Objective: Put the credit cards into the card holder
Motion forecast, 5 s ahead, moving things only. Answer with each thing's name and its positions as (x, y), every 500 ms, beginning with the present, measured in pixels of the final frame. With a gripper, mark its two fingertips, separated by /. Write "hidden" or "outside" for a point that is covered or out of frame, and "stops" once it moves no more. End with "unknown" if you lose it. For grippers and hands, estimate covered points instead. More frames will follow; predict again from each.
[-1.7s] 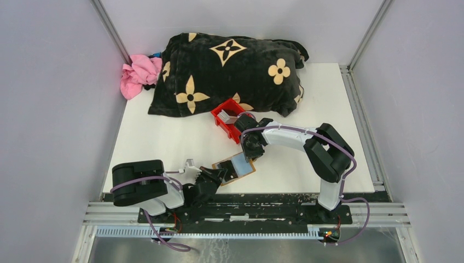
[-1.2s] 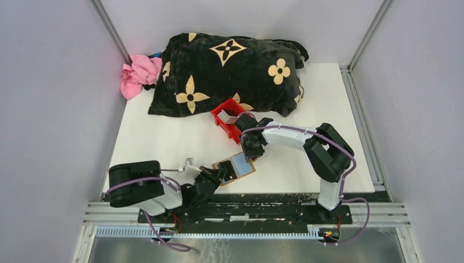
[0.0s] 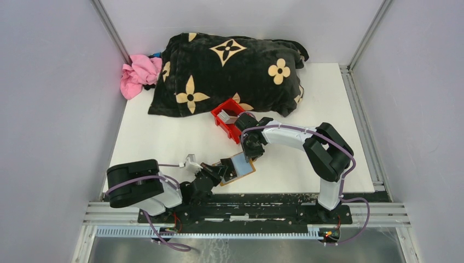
black credit card: (228, 169) (229, 169) (230, 168) (231, 168) (233, 166) (234, 166) (235, 168) (237, 168) stops
robot's left gripper: (227, 165)/(227, 165) (228, 164)/(228, 164) (229, 165)/(229, 165) (230, 165)/(230, 165) (231, 163)/(231, 163) (234, 162)/(234, 162) (234, 167)/(234, 167) (238, 166)/(238, 166) (235, 170)/(240, 166) (235, 171)/(240, 167) (234, 172)/(234, 172)

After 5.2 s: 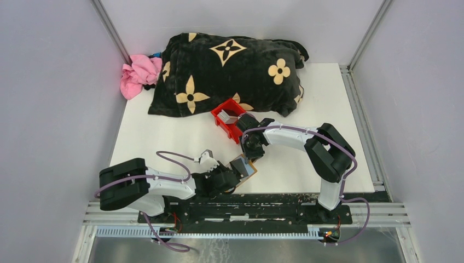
robot's left gripper: (234, 172)/(234, 172) (237, 172)/(237, 172) (236, 174)/(239, 172) (235, 175)/(235, 175) (241, 177)/(241, 177) (243, 176)/(243, 176) (237, 172)/(237, 172) (233, 169)/(233, 169) (236, 174)/(236, 174) stops

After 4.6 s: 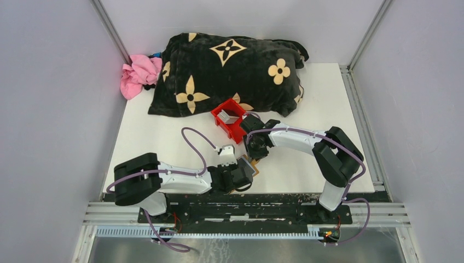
tan card holder: (239, 174) (237, 173) (235, 172) (235, 170) (235, 170) (235, 170) (236, 169) (236, 169) (238, 167) (240, 166) (243, 164)
robot's left gripper: (239, 174)/(239, 174) (237, 173)/(237, 173) (235, 168)/(235, 168) (233, 161)/(236, 161) (213, 175)/(221, 172) (215, 177)/(224, 172) (217, 176)/(225, 171) (216, 176)/(224, 171) (219, 171)/(226, 166) (222, 166)/(230, 161) (233, 158)/(242, 154)

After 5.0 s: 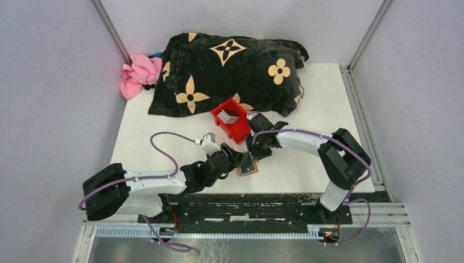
tan card holder: (243, 164) (246, 164) (247, 166) (245, 166) (244, 167) (243, 167) (240, 167) (238, 167) (234, 166) stops
robot's left gripper: (234, 157)/(242, 153) (241, 157)/(250, 153) (245, 158)/(254, 155) (245, 159)/(253, 156) (245, 162)/(252, 159) (245, 161)/(252, 157) (241, 162)/(248, 157) (239, 162)/(245, 156) (231, 161)/(238, 155) (221, 167)/(228, 161) (224, 167)/(230, 163)
robot's right gripper: (250, 160)/(257, 158) (253, 155)/(260, 153) (255, 153)/(263, 152) (257, 154)/(264, 153) (259, 153)/(266, 153) (253, 164)/(253, 164) (248, 167)/(248, 167) (244, 170)/(244, 170) (241, 169)/(241, 169) (242, 165)/(242, 165) (244, 164)/(244, 164)

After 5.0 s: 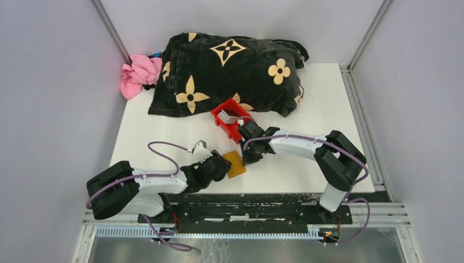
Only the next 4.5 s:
robot's right gripper: (244, 164)/(244, 164) (244, 159)/(251, 156) (241, 154)/(247, 152) (237, 158)/(244, 154) (238, 160)/(245, 156) (240, 158)/(243, 156) (240, 158)/(242, 157) stops

